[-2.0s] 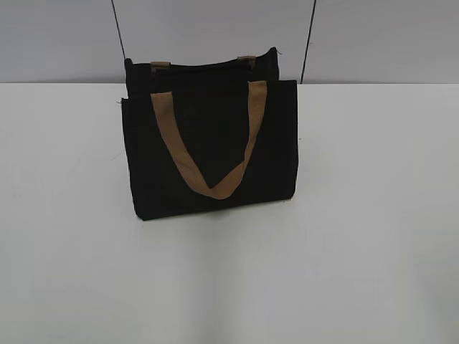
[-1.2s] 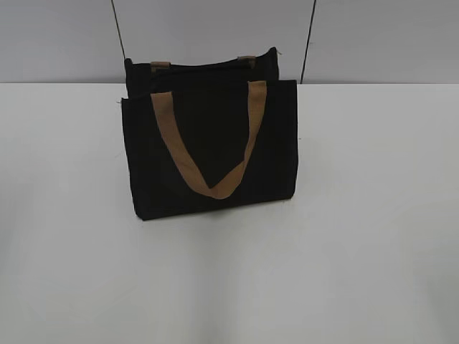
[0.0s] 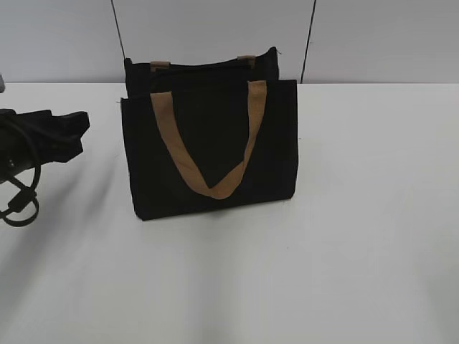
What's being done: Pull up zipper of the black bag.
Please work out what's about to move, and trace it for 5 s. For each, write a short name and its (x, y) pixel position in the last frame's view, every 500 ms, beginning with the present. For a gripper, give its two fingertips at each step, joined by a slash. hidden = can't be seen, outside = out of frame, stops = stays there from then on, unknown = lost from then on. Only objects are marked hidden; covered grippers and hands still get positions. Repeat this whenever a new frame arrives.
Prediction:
robot's left gripper: (48, 116)/(80, 118) (58, 130)/(88, 132) (79, 146)/(107, 152) (114, 142)/(137, 154) (134, 137)/(150, 147) (142, 148)/(143, 149) (117, 93)/(118, 93) (114, 64)/(115, 64) (112, 74)/(113, 75) (99, 54)/(100, 54) (91, 42)/(92, 42)
robot's right gripper: outside outside outside outside outside outside outside outside outside (395, 171)/(414, 143) (249, 114)/(270, 89)

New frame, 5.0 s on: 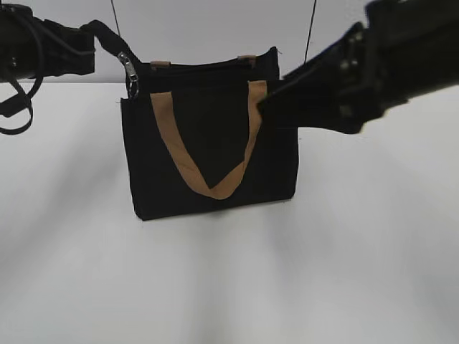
black tote bag with brown handles: (210, 136) (210, 136) (210, 136) (210, 136) (210, 136) (211, 136) (210, 136) (203, 137) stops
robot's left gripper: (90, 41)/(91, 41) (103, 43)/(104, 44) (98, 33)/(99, 33) (105, 35)/(106, 35) (100, 27)/(101, 27) (93, 45)/(94, 45) (76, 73)/(78, 73) (55, 85)/(57, 85) (49, 87)/(51, 87) (49, 88)/(51, 88) (45, 114)/(84, 115)
robot's right gripper: (262, 116)/(283, 91) (135, 115)/(157, 91) (114, 101)/(138, 81) (120, 101)/(144, 85) (121, 90)/(141, 80) (137, 87)/(137, 87) (152, 75)/(152, 75) (194, 76)/(194, 76) (250, 75)/(250, 75) (265, 61)/(267, 60) (257, 89)/(285, 82)

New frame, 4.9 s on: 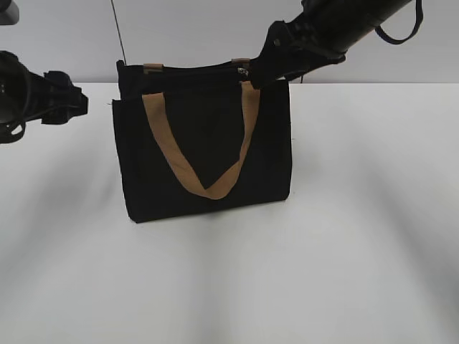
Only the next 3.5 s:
robot's left gripper: (49, 102)/(86, 103) (26, 134)/(67, 135) outside outside stops
robot's right gripper: (254, 79)/(281, 72) (276, 122)/(303, 119) (317, 141)/(340, 135) (408, 231)/(430, 208) (312, 176)/(329, 143) outside stops

